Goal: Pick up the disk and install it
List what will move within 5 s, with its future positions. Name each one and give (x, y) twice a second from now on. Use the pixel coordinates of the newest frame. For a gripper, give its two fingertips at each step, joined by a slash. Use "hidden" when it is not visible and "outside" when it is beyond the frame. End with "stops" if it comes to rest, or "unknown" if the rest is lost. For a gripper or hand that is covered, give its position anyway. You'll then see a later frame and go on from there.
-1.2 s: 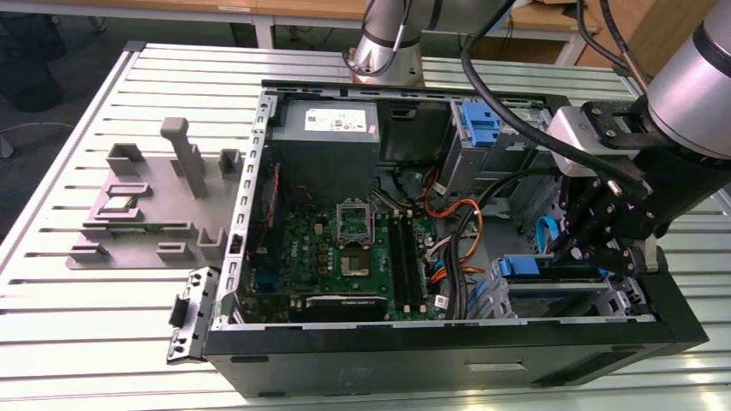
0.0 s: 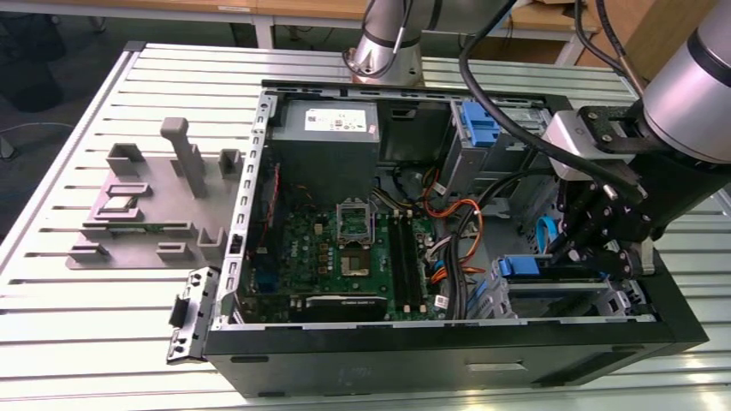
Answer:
power cable with black connector: (555, 242) (555, 242) (555, 242) (554, 243) (554, 243) (555, 240) (557, 235) (559, 232) (563, 230) stops
black robot gripper: (547, 250)/(553, 263) (546, 251)/(552, 263) (546, 252)/(550, 264) (546, 254)/(550, 263) (547, 255)/(550, 263) (551, 251)/(554, 259) (556, 247)/(559, 255) (560, 244)/(563, 252) (566, 243)/(569, 251) (569, 242)/(573, 250) (571, 240)/(574, 248)

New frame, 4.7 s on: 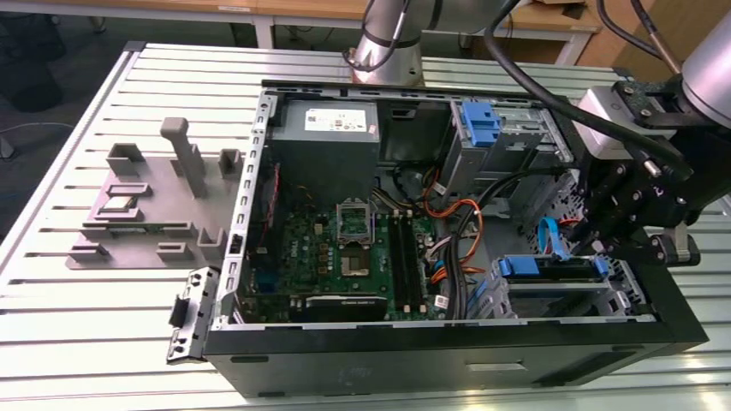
black robot gripper: (571, 241)/(574, 249) (571, 240)/(574, 248) (572, 239)/(575, 247) (573, 238)/(577, 246) (574, 237)/(578, 245) (574, 232)/(578, 240) (574, 226)/(577, 234) (575, 222)/(578, 230) (577, 219)/(581, 227) (580, 218)/(584, 226) (584, 218)/(587, 226)

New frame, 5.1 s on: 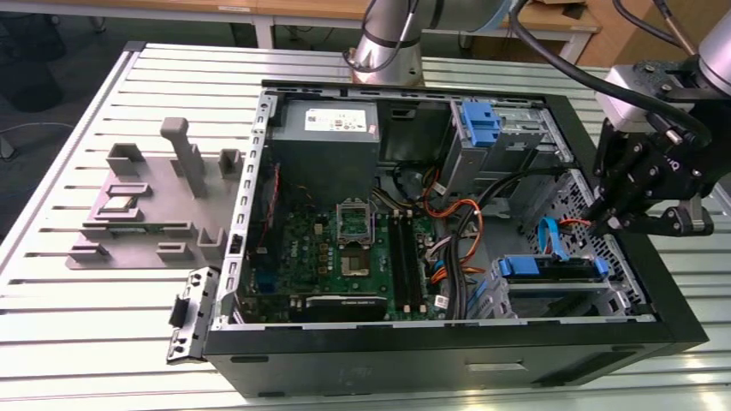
black robot gripper: (585, 218)/(588, 226) (589, 220)/(592, 228) (591, 220)/(594, 228) (592, 220)/(595, 228) (588, 222)/(592, 230) (585, 224)/(588, 232) (581, 225)/(584, 233) (578, 227)/(581, 235) (577, 231)/(580, 239) (576, 237)/(580, 245) (576, 242)/(579, 250)

